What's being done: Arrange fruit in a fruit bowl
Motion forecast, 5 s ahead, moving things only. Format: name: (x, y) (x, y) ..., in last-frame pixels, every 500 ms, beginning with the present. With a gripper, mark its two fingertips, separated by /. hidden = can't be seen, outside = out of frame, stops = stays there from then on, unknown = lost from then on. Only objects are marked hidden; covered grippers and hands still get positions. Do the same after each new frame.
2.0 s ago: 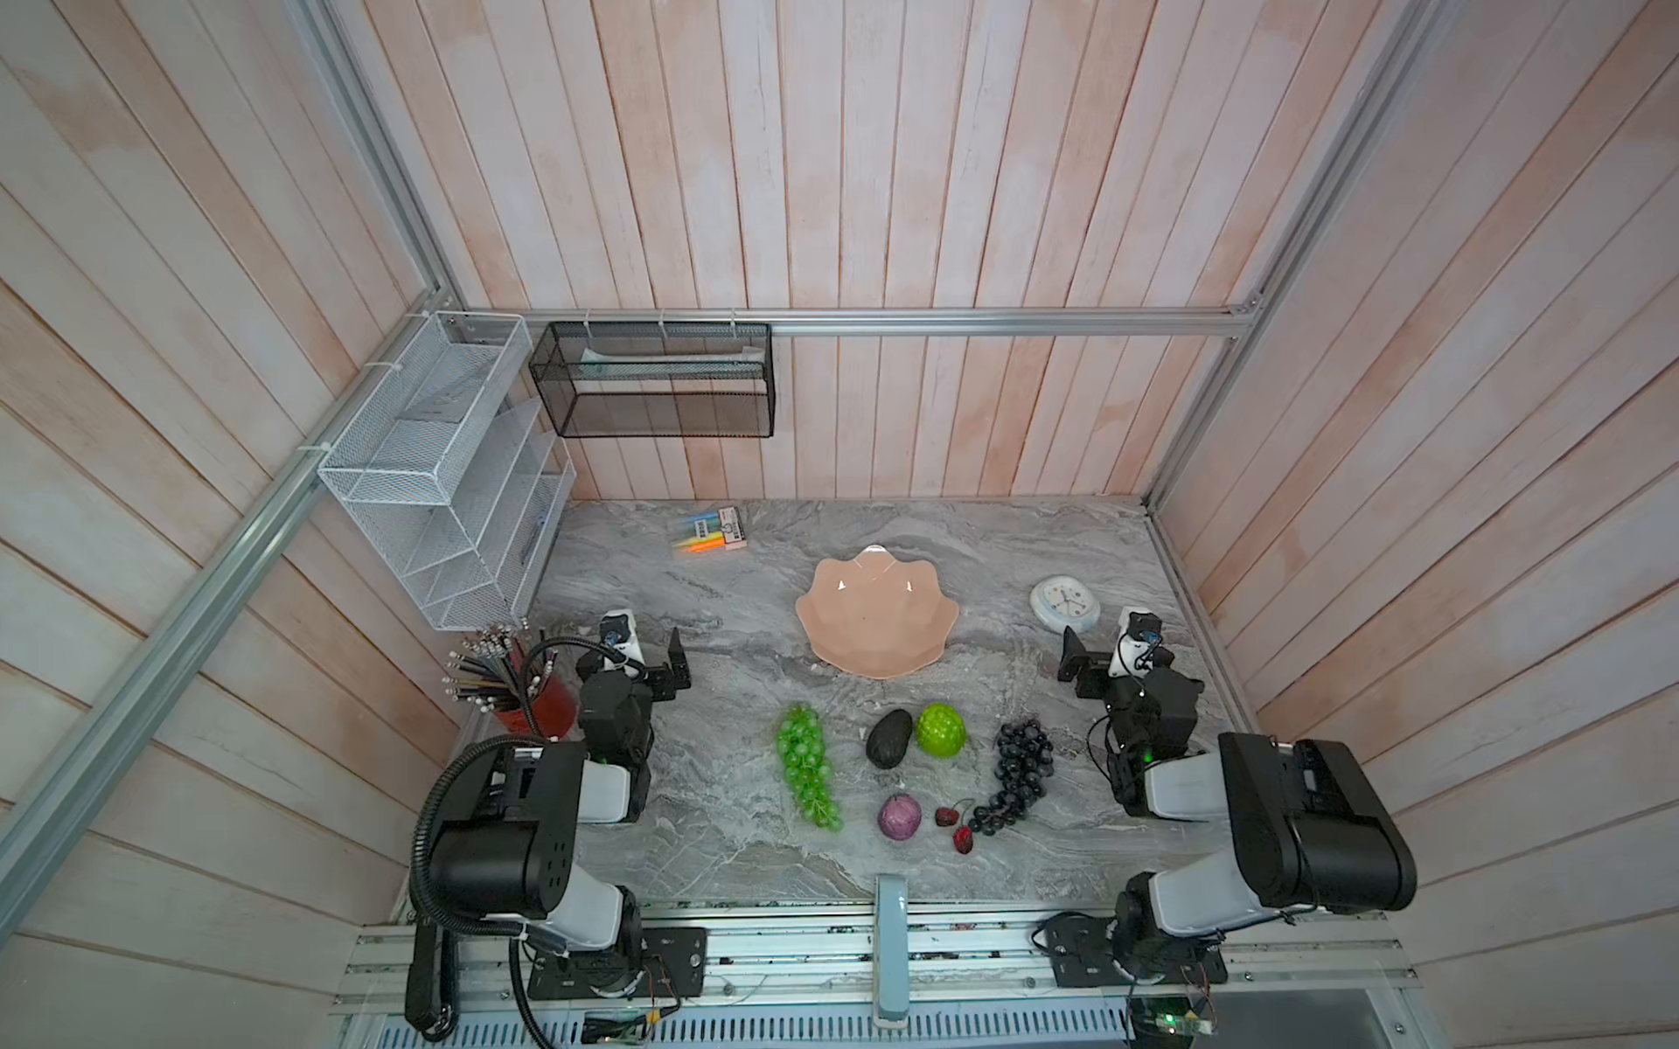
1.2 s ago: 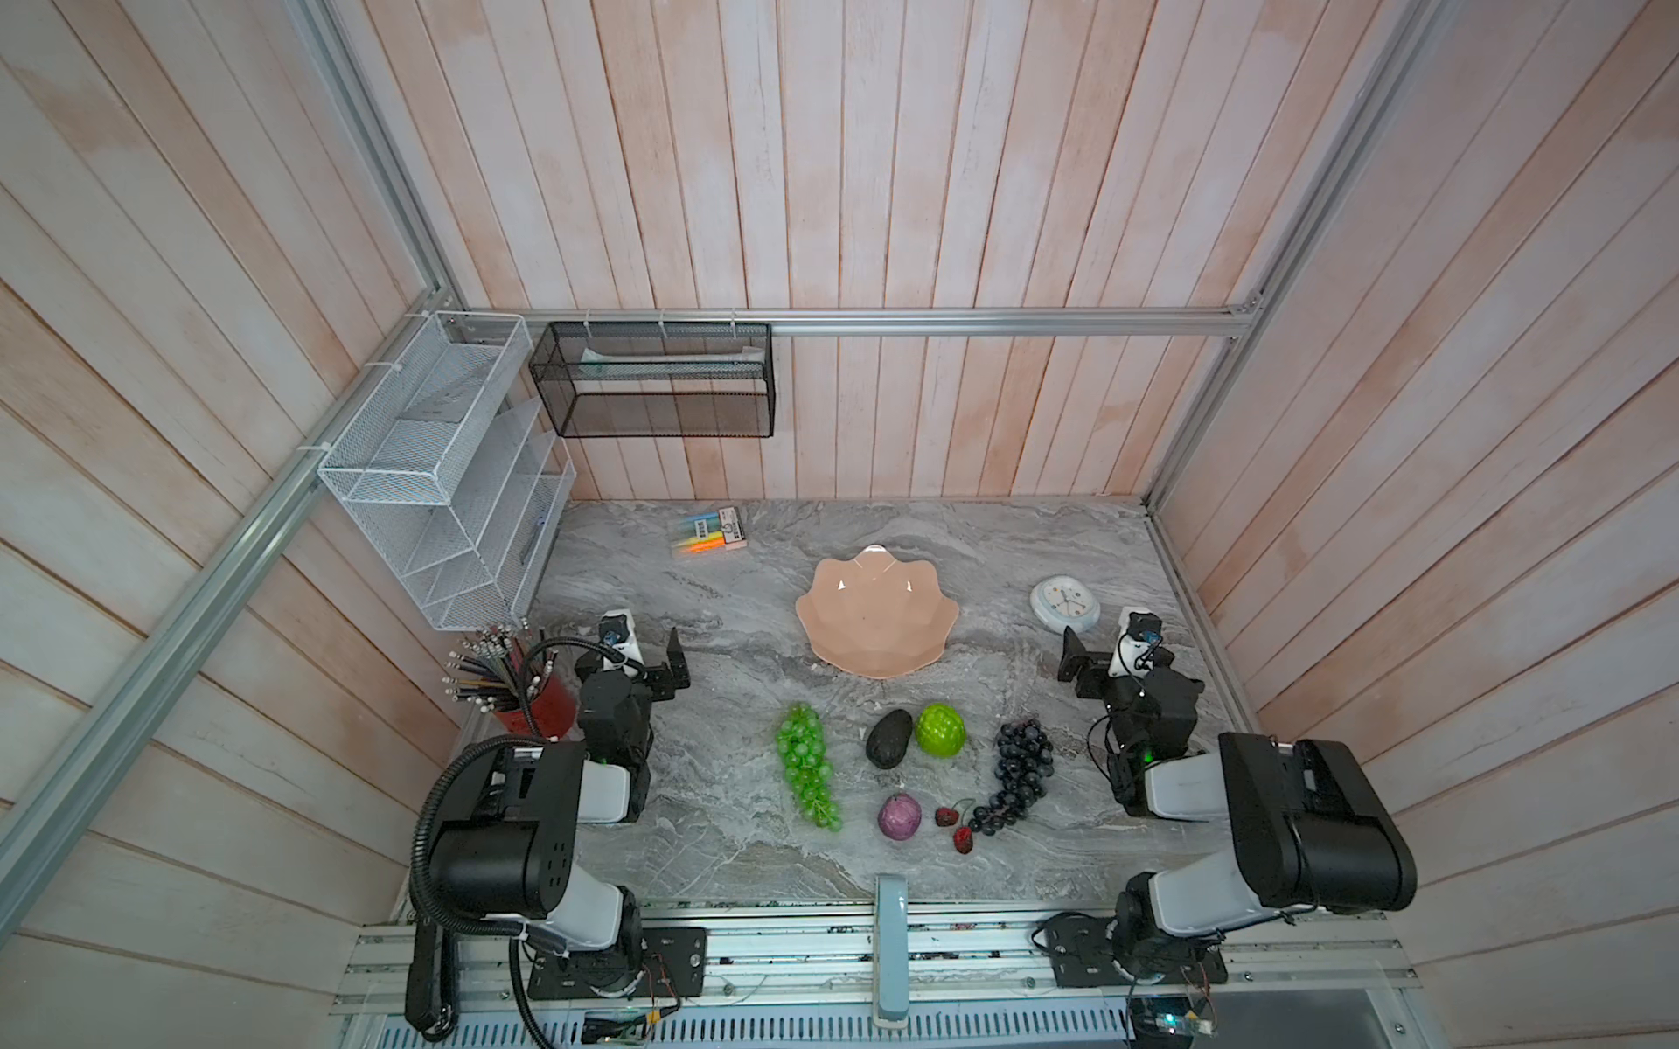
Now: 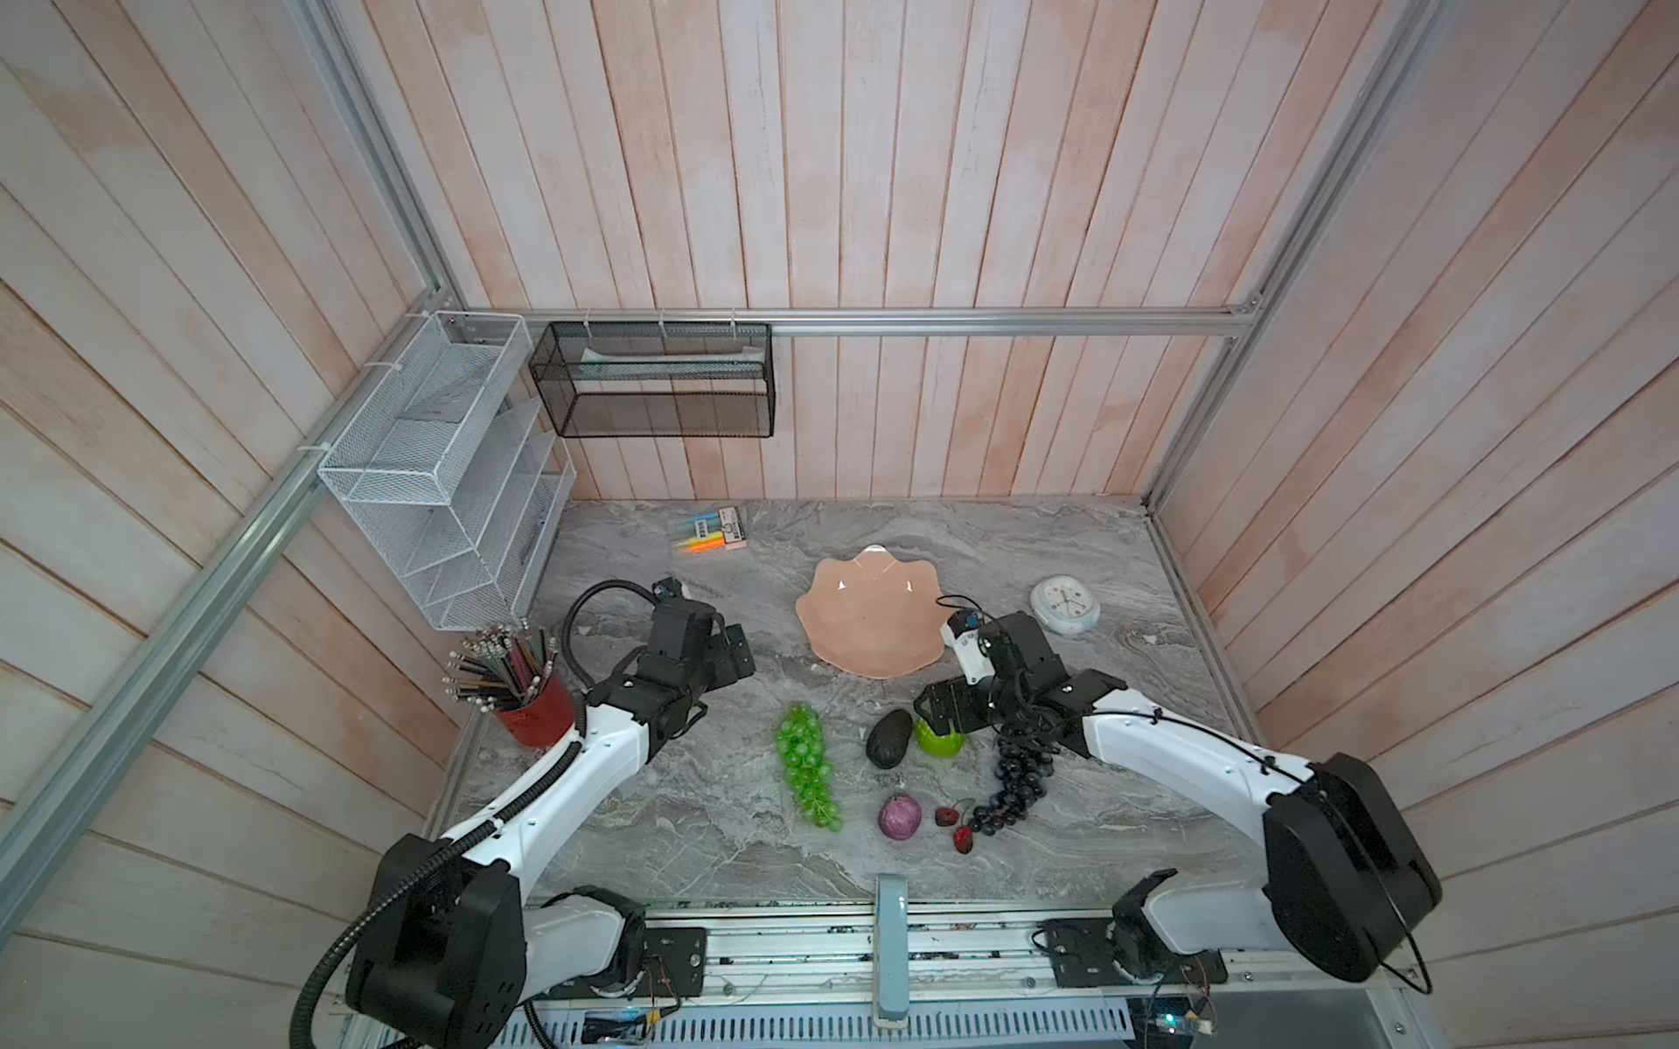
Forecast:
bumpy green fruit: (939, 729) (946, 726) (957, 716) (941, 619) (907, 585) (894, 593) stops
robot's left gripper: (681, 660)/(741, 641) (684, 663)/(742, 640) (683, 665)/(741, 642) (690, 669)/(747, 645) (691, 675)/(748, 650) (692, 683)/(748, 657) (685, 692)/(743, 662) (734, 665)/(789, 644) (868, 708)/(917, 707) (862, 733)/(913, 734) (876, 737)/(908, 738)
robot's right gripper: (917, 704)/(965, 691) (912, 724)/(952, 711) (923, 722)/(956, 712) (924, 593)/(957, 587) (879, 574)/(909, 565) (867, 598)/(896, 588) (857, 602)/(895, 585) (865, 553)/(911, 531) (948, 625)/(995, 614) (966, 641)/(1012, 635) (958, 651)/(1002, 646)

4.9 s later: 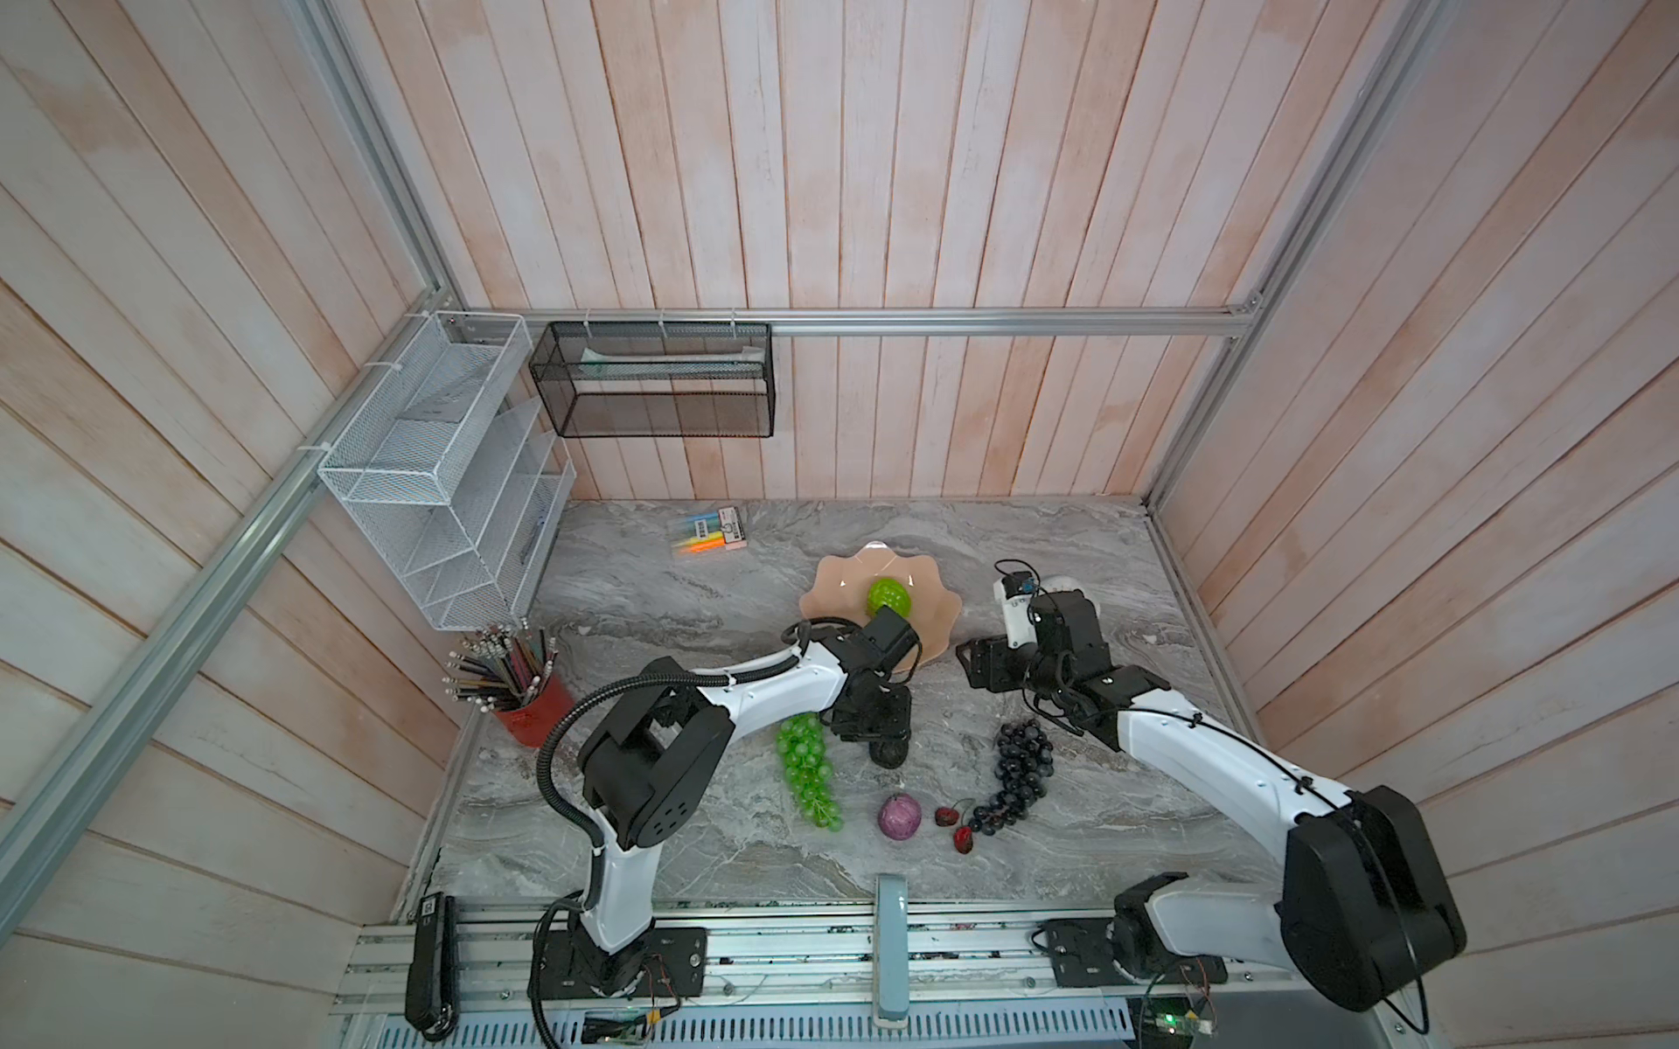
dark avocado: (887, 737) (872, 703) (853, 620) (852, 599) (857, 601) stops
robot's left gripper: (876, 737)/(908, 737) (869, 725)/(901, 726) (838, 616)/(867, 612) (844, 597)/(871, 596) (844, 602)/(871, 602) (841, 598)/(878, 598) (817, 601)/(856, 598) (773, 662)/(816, 653) (772, 656)/(815, 647) (763, 664)/(806, 654) (759, 669)/(801, 658)
robot's right gripper: (959, 650)/(1003, 645) (958, 650)/(1001, 645) (956, 637)/(996, 632) (952, 644)/(992, 638) (948, 654)/(988, 647) (943, 662)/(985, 654) (920, 689)/(961, 677) (873, 802)/(917, 777) (884, 820)/(912, 801) (897, 720)/(926, 708) (891, 617)/(920, 610)

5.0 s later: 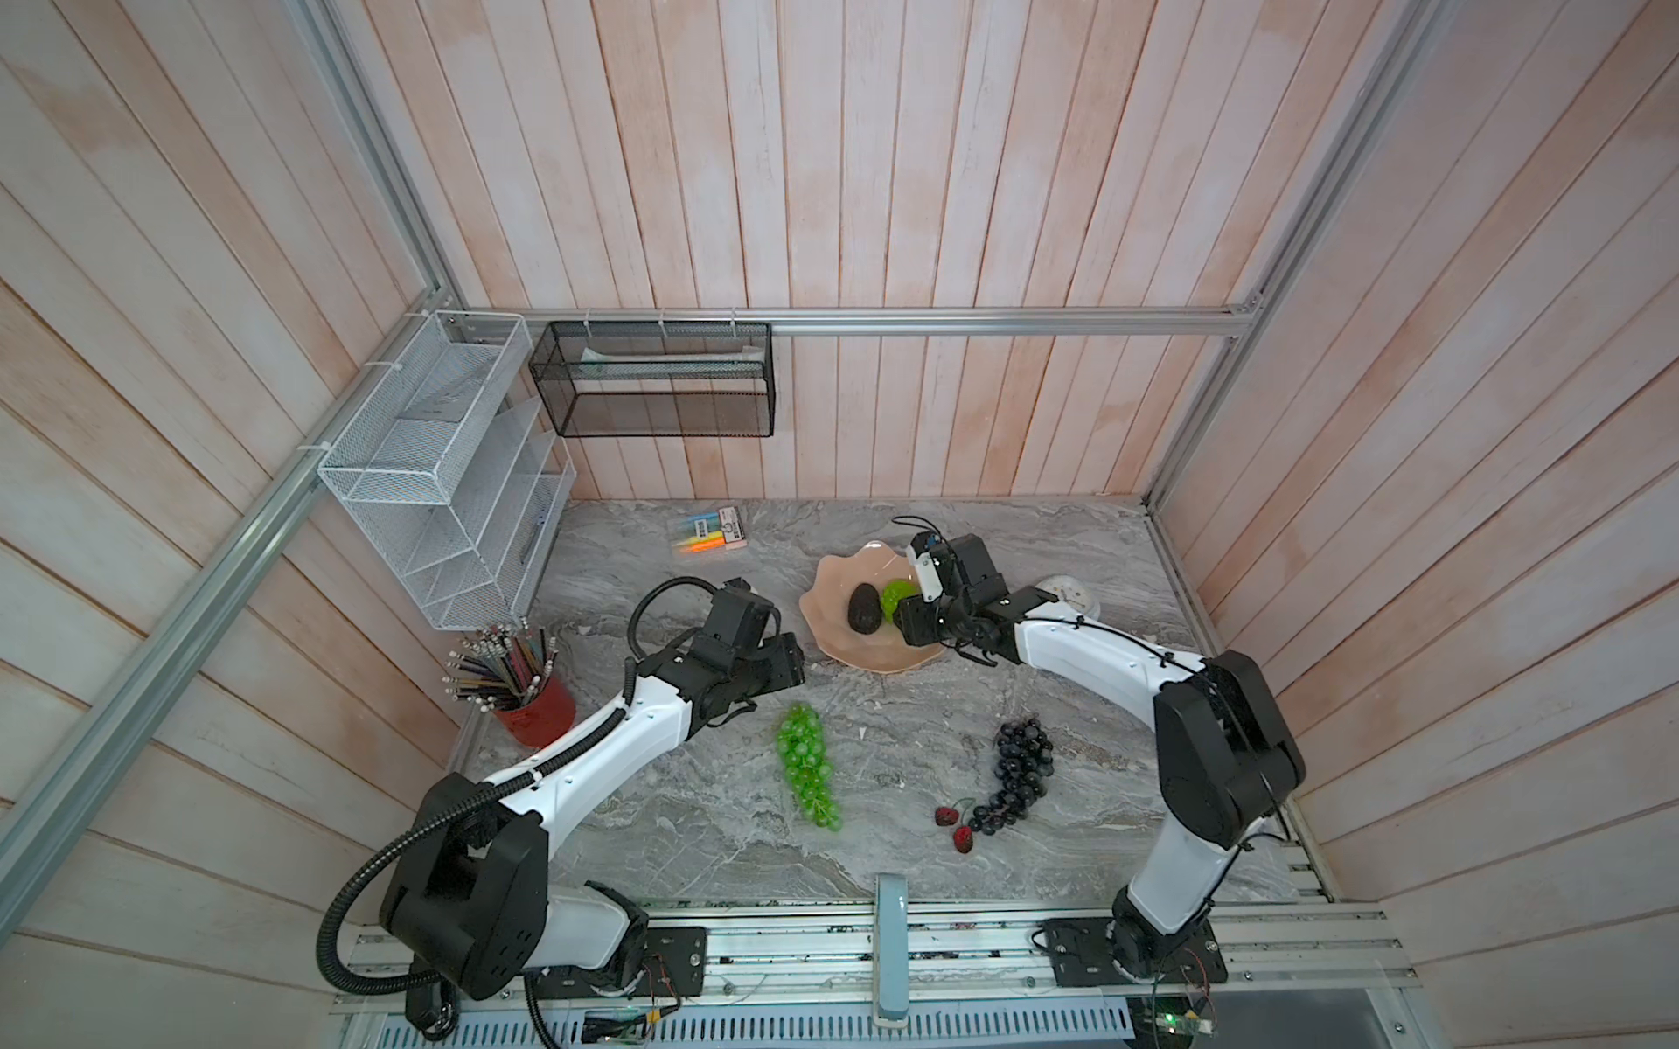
green grape bunch: (808, 763) (808, 763) (808, 763) (808, 763) (808, 763) (808, 763) (808, 763) (808, 763) (808, 763) (805, 744) (800, 685)
robot's left gripper: (759, 668)/(801, 658) (751, 674)/(794, 663) (765, 699)/(806, 688) (775, 720)/(806, 711) (772, 714)/(808, 704) (780, 710)/(807, 705) (783, 712)/(803, 708) (786, 717)/(800, 714) (789, 709)/(789, 709) (785, 689)/(786, 689) (792, 653)/(792, 653)
robot's right gripper: (895, 618)/(924, 611) (876, 633)/(903, 626) (866, 634)/(903, 623) (863, 616)/(906, 600) (868, 624)/(911, 607) (872, 632)/(915, 616) (872, 633)/(915, 616) (871, 633)/(913, 616) (870, 632)/(911, 616) (868, 633)/(908, 616) (870, 619)/(911, 602)

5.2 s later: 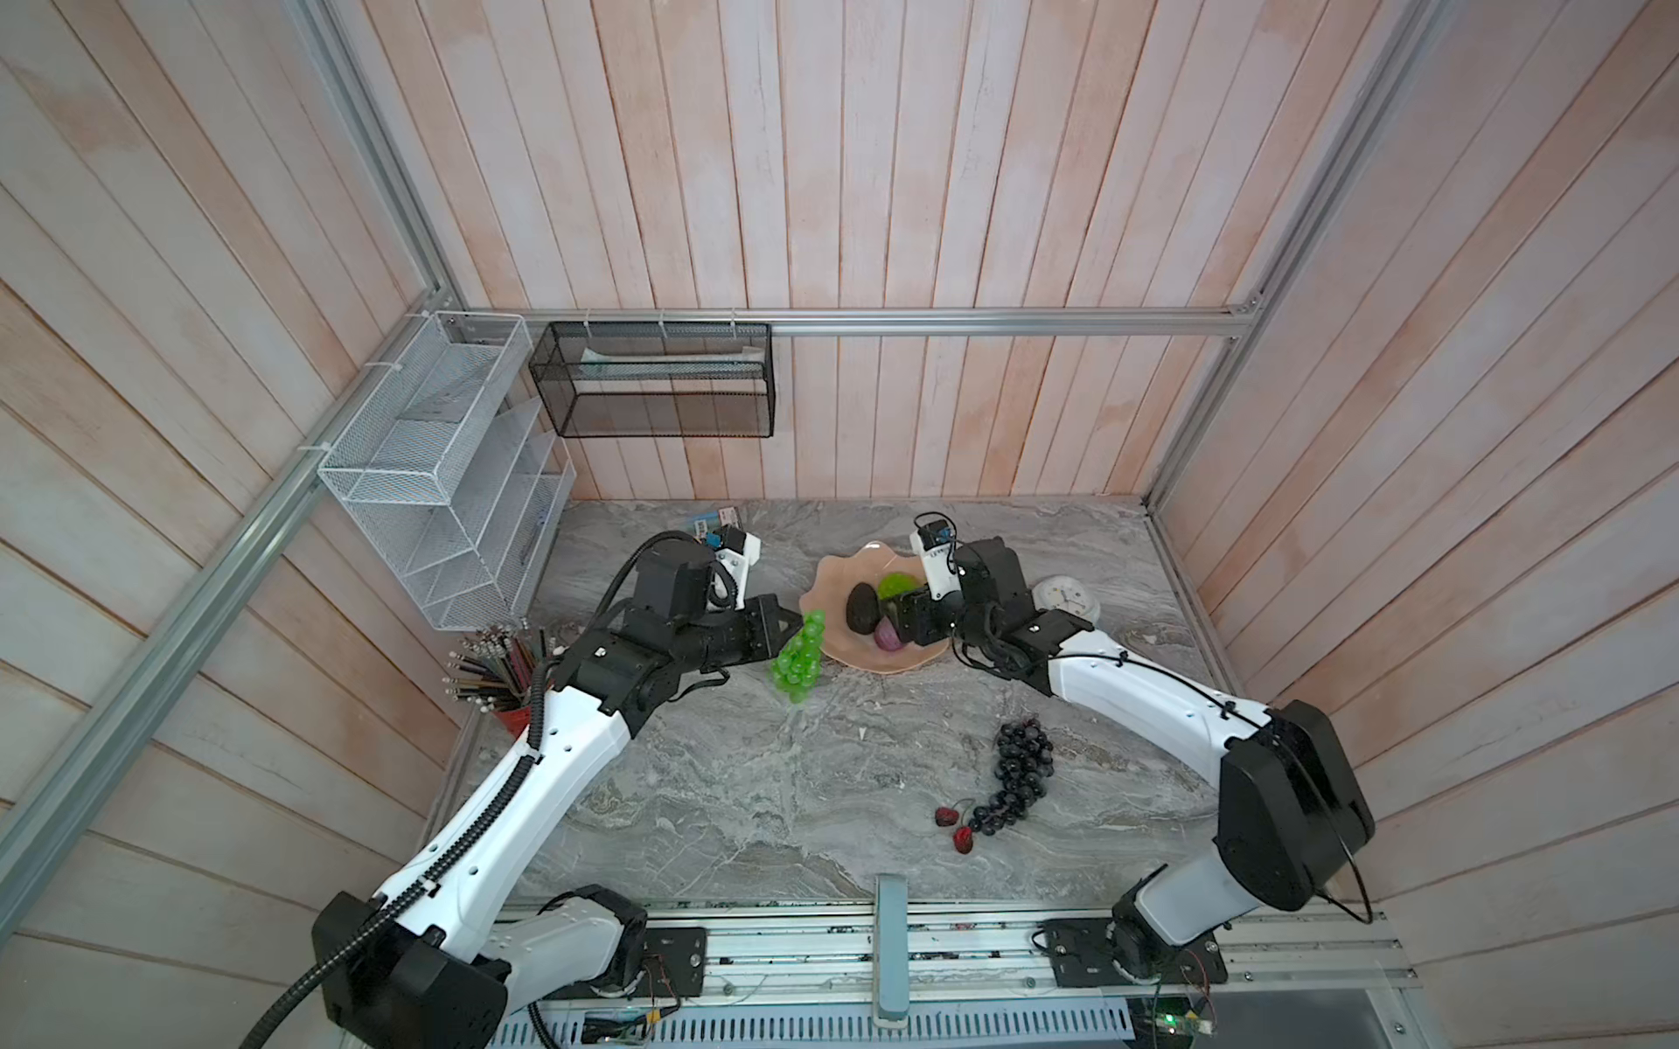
green grape bunch: (798, 653) (868, 595) (887, 595) (902, 600) (891, 617) (861, 623) (847, 619) stops
robot's left gripper: (801, 623)/(802, 623) (862, 553)/(863, 553) (902, 544)/(903, 544) (910, 557)/(911, 557) (886, 584)/(886, 584) (851, 582)/(851, 581) (835, 589)/(836, 589) (844, 574)/(844, 573) (839, 573)/(856, 568) (828, 562)/(856, 556) (801, 597)/(831, 590)
robot's right gripper: (883, 603)/(923, 590) (921, 598)/(962, 590) (941, 608)/(980, 602) (944, 616)/(983, 609) (943, 617)/(981, 611) (916, 619)/(952, 611) (891, 624)/(925, 614) (894, 616)/(928, 606) (901, 620)/(935, 609) (908, 624)/(942, 614) (922, 636)/(957, 628)

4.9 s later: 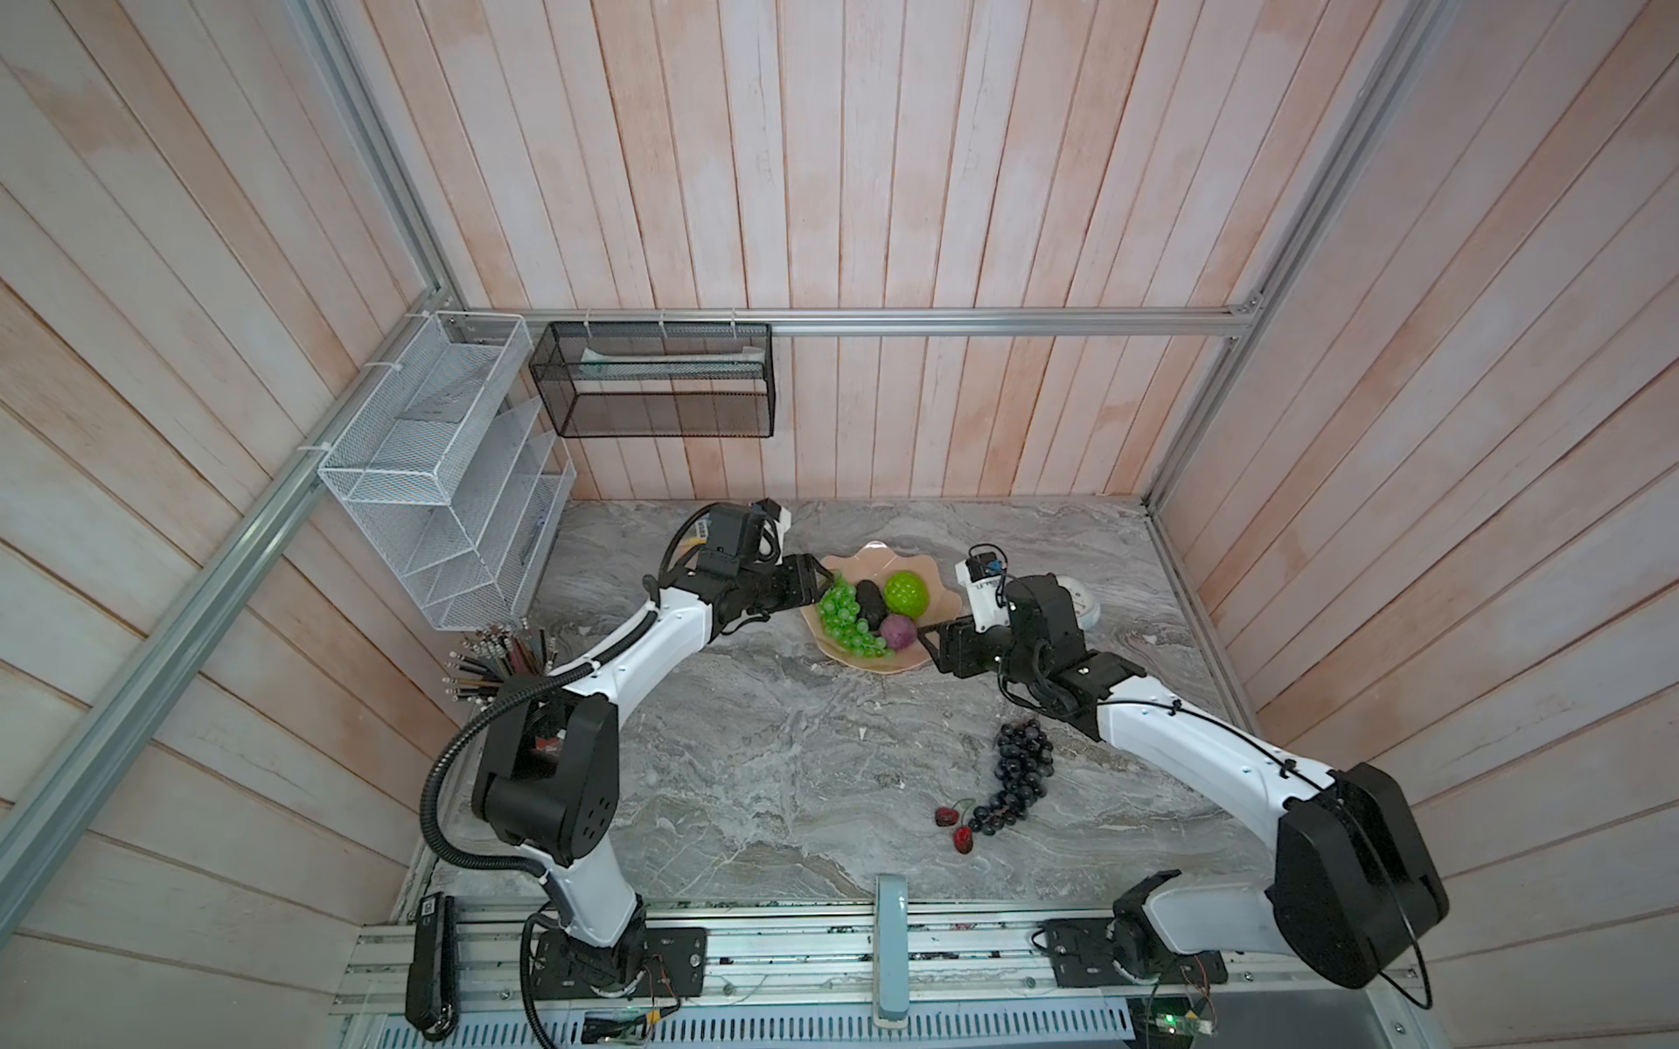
black grape bunch: (1015, 774) (1015, 774) (1015, 774) (1015, 774) (1015, 774) (1016, 771) (1019, 759) (1020, 733) (998, 676) (923, 615) (890, 615)
robot's left gripper: (804, 587)/(833, 580) (789, 618)/(820, 610) (787, 629)/(817, 621) (779, 639)/(808, 629) (776, 640)/(804, 630) (774, 643)/(802, 632) (773, 642)/(801, 632) (771, 641)/(799, 630) (769, 638)/(797, 627) (760, 631)/(789, 619) (755, 633)/(785, 621)
robot's right gripper: (920, 632)/(955, 624) (975, 678)/(1016, 679) (1027, 698)/(1066, 712) (1014, 690)/(1049, 702) (1003, 711)/(1032, 719) (1010, 716)/(1012, 716) (1015, 687)/(1016, 687) (1011, 675)/(1012, 675) (1004, 606)/(1005, 606) (918, 539)/(919, 539) (875, 556)/(876, 556)

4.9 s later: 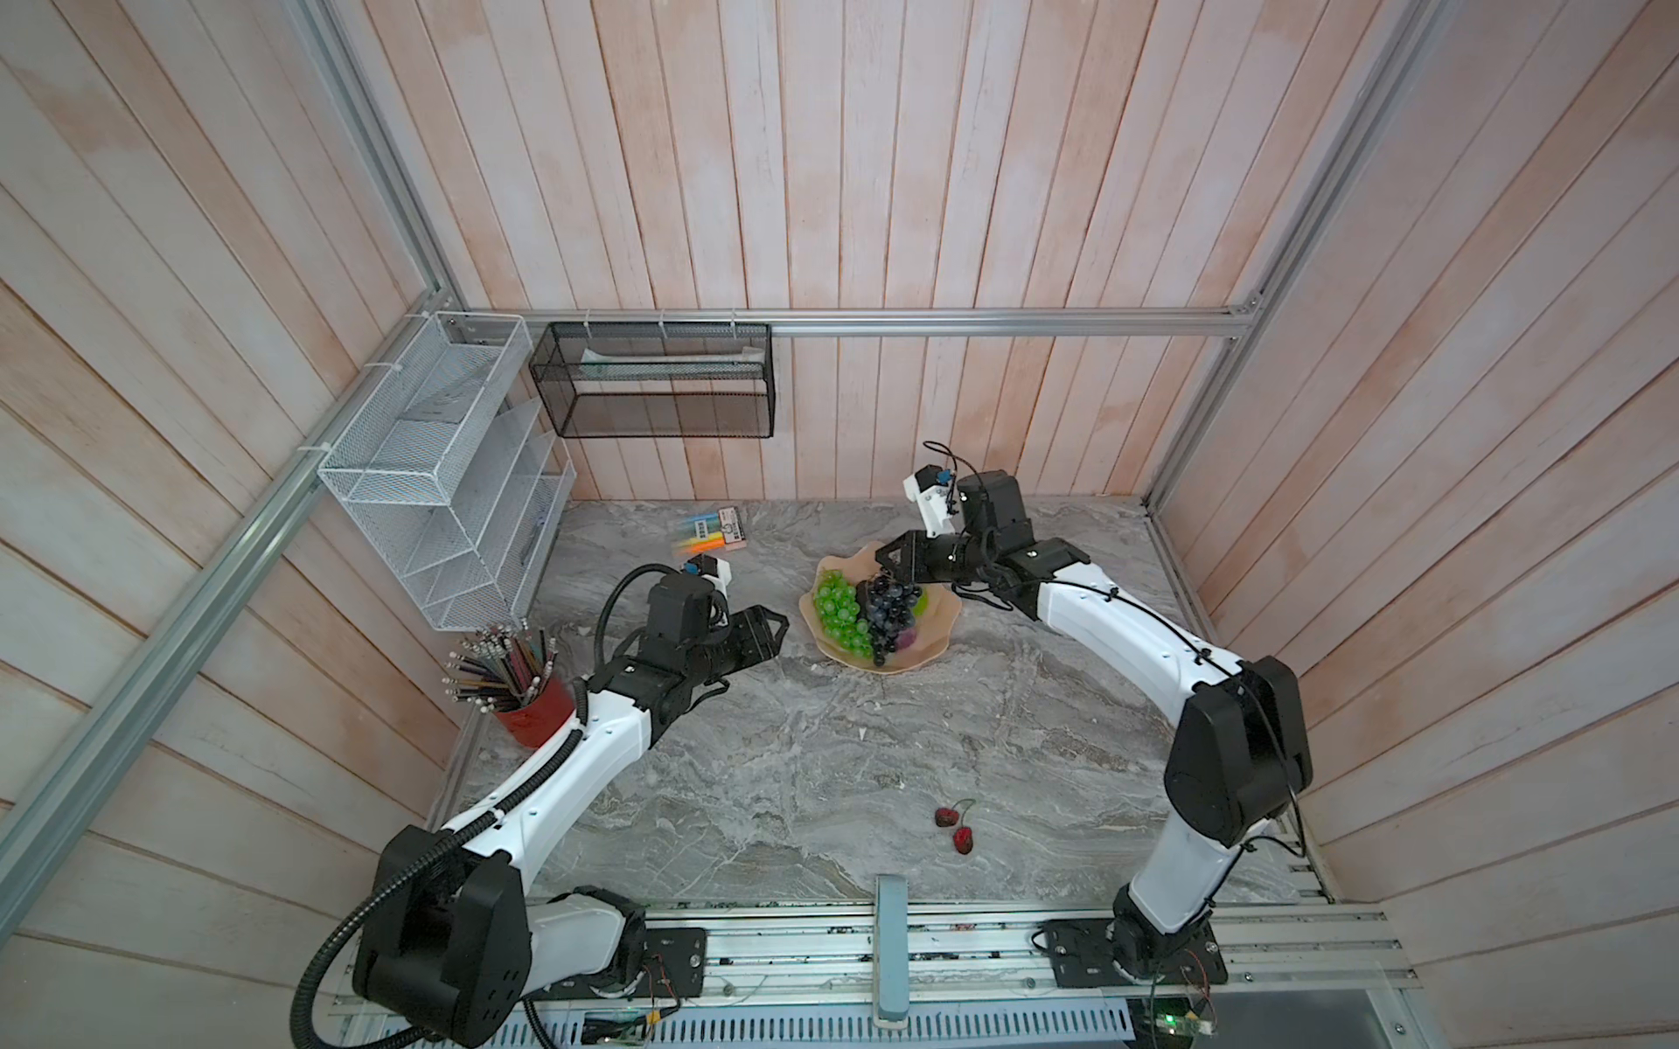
black grape bunch: (887, 614) (897, 617) (905, 621) (910, 624) stops
robot's right gripper: (877, 554)/(877, 554) (897, 573)/(898, 573) (914, 574)/(915, 574) (906, 574)/(907, 574) (914, 583)/(915, 584) (919, 571)/(920, 572) (915, 566)/(916, 566) (914, 571)/(915, 571) (908, 571)/(909, 571) (905, 572)/(916, 571) (910, 545)/(933, 541)

